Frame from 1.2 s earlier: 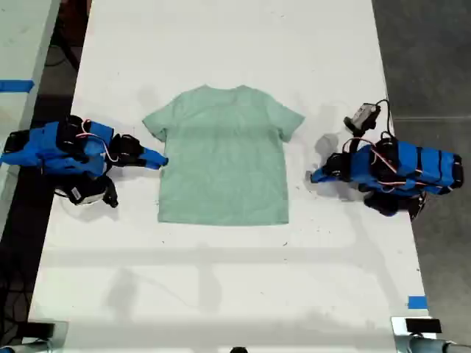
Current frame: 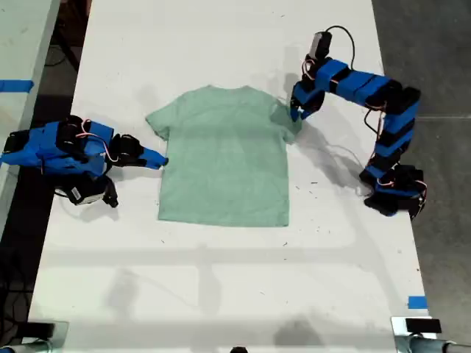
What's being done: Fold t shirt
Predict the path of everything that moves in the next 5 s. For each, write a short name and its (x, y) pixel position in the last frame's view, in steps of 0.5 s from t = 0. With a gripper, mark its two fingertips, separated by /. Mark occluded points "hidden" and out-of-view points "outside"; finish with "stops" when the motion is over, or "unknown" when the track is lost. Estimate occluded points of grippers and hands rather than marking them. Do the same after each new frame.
robot's left gripper: (163, 167)/(166, 165) (163, 167)/(166, 165) (163, 167)/(166, 165) (163, 167)/(166, 165) (163, 167)/(166, 165) (164, 176)/(165, 174) (167, 157)/(167, 157) (167, 157)/(167, 157) (167, 156)/(167, 156) (166, 140)/(166, 140) (162, 146)/(162, 146)
robot's right gripper: (302, 114)/(305, 115) (238, 122)/(240, 122) (286, 130)/(289, 131) (308, 177)/(309, 177) stops

